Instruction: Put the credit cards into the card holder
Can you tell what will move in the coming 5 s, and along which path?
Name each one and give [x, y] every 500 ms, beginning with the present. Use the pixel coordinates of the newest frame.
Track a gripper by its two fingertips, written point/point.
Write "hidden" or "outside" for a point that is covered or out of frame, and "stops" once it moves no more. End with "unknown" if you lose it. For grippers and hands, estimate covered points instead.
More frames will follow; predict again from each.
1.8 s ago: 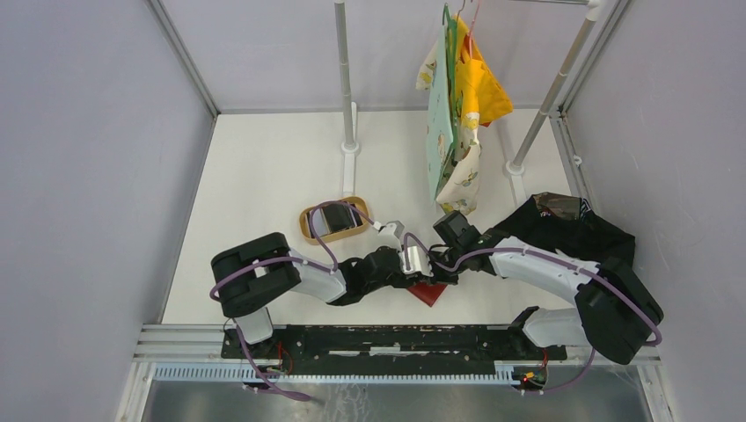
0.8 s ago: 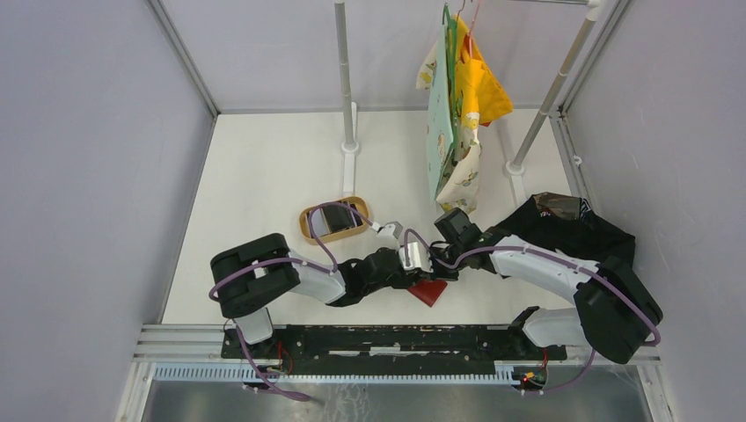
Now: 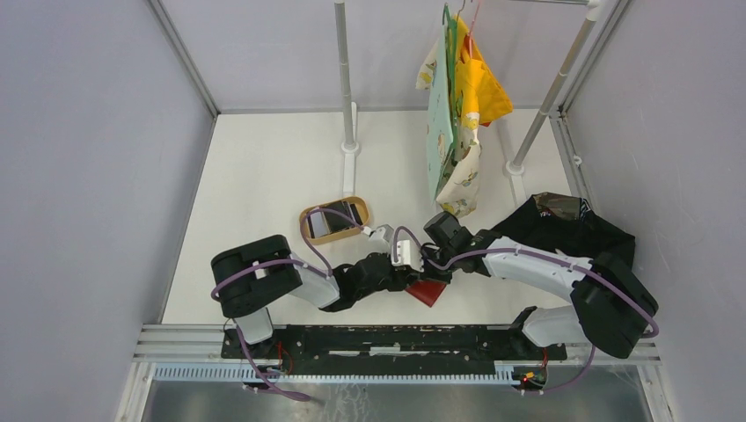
robot's right gripper: [423, 280]/[423, 280] [422, 279]/[422, 279] [425, 279]/[425, 279] [426, 279]/[426, 277] [425, 278]/[425, 277] [425, 277]/[425, 277] [425, 280]/[425, 280] [425, 281]/[425, 281] [425, 282]/[425, 282] [425, 278]/[425, 278] [432, 259]/[432, 259]

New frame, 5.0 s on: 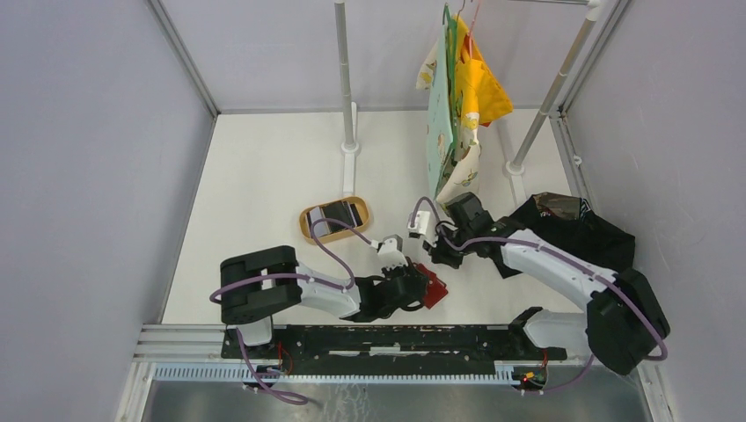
red card holder: [427, 286] [418, 295] [410, 300] [406, 296] [404, 281] stops
robot's left gripper: [426, 281]/[426, 281] [426, 287]/[426, 287] [402, 286]/[407, 286] [375, 280]/[375, 280] [378, 287]/[378, 287] [367, 263]/[385, 269] [377, 250]/[394, 262] [398, 256]/[402, 261] [398, 261]/[402, 265] [400, 263]/[400, 263] [395, 267]/[395, 267]
robot's right gripper: [432, 260]/[432, 260] [431, 278]/[427, 256] [439, 300]/[426, 273] [418, 330]/[418, 330] [422, 275]/[422, 274] [412, 275]/[407, 264] [429, 282]/[425, 275] [432, 283]/[429, 277] [432, 283]/[429, 277] [431, 282]/[429, 277] [417, 292]/[414, 288]

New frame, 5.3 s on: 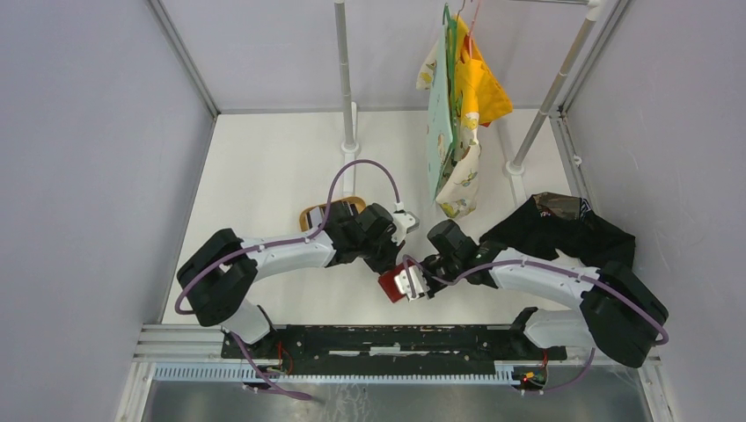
robot's left gripper: [394, 268]/[394, 268] [398, 271]/[398, 271] [400, 275]/[400, 275] stops

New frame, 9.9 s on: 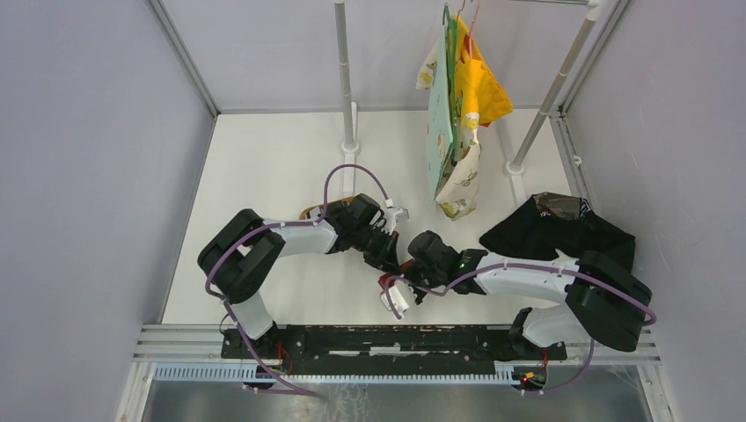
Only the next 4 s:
robot's left gripper: [399, 275]/[399, 275] [399, 275]/[399, 275] [400, 275]/[400, 275] [392, 253]/[400, 258] [360, 217]/[384, 231] [323, 213]/[349, 218] [314, 217]/[343, 221] [324, 209]/[354, 220] [326, 200]/[357, 210]
robot's right gripper: [402, 277]/[401, 275] [402, 277]/[402, 277] [404, 278]/[402, 276] [424, 279]/[411, 256] [453, 236]/[468, 202] [450, 215]/[475, 186] [458, 206]/[486, 179] [477, 199]/[507, 176] [488, 196]/[519, 176]

